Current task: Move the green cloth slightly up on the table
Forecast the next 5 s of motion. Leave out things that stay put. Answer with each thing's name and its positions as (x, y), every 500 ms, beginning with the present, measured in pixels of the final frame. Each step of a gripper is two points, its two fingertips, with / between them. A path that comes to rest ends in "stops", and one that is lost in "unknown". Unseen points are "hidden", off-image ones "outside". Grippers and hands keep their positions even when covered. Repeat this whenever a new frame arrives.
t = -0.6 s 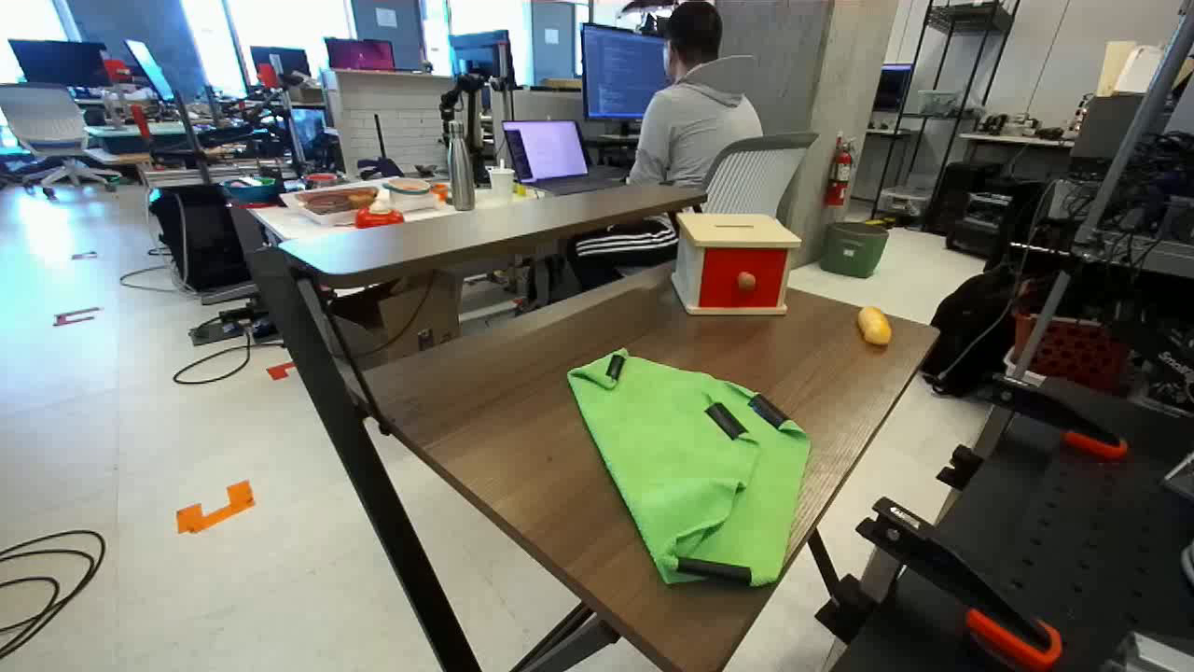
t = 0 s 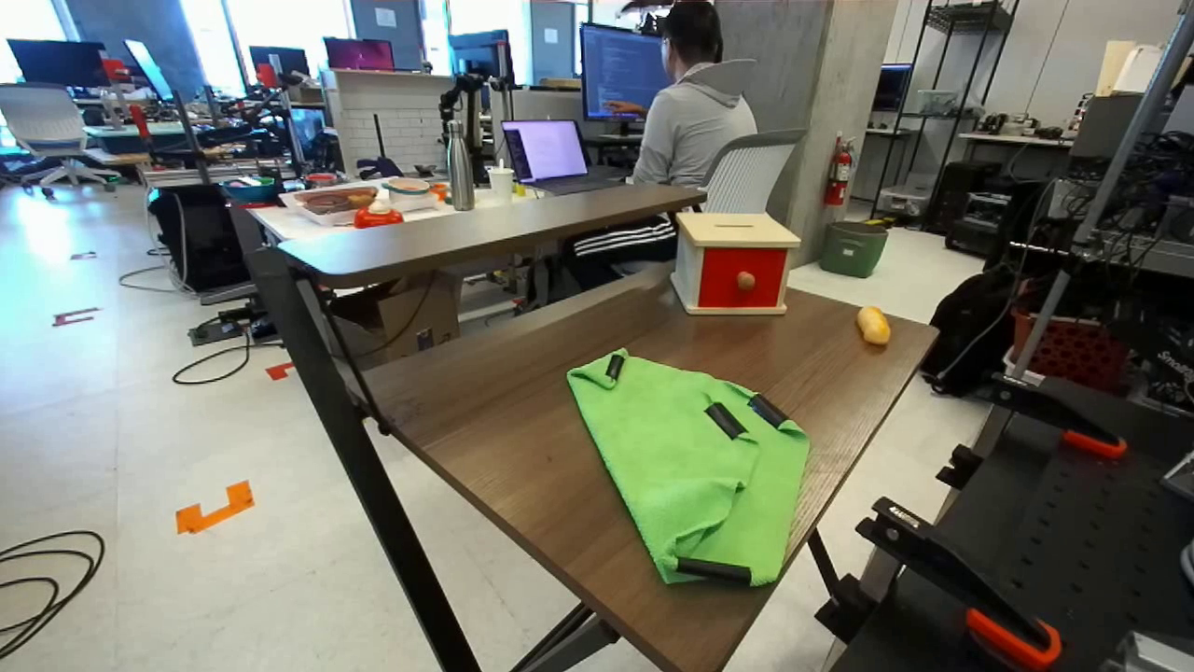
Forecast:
green cloth: (700, 459) (700, 459) (700, 459) (697, 456) (695, 453) (692, 450) (670, 418) (658, 391) (646, 377) (633, 365) (631, 364)
gripper: outside (1076, 141)/(1070, 167) (942, 261)/(942, 308) (801, 348)/(789, 407) (706, 399)/(685, 462) (682, 414)/(661, 477) (664, 383)/(640, 435) (661, 345)/(630, 380) (654, 336)/(620, 366) (644, 324)/(609, 351) (640, 322)/(605, 349)

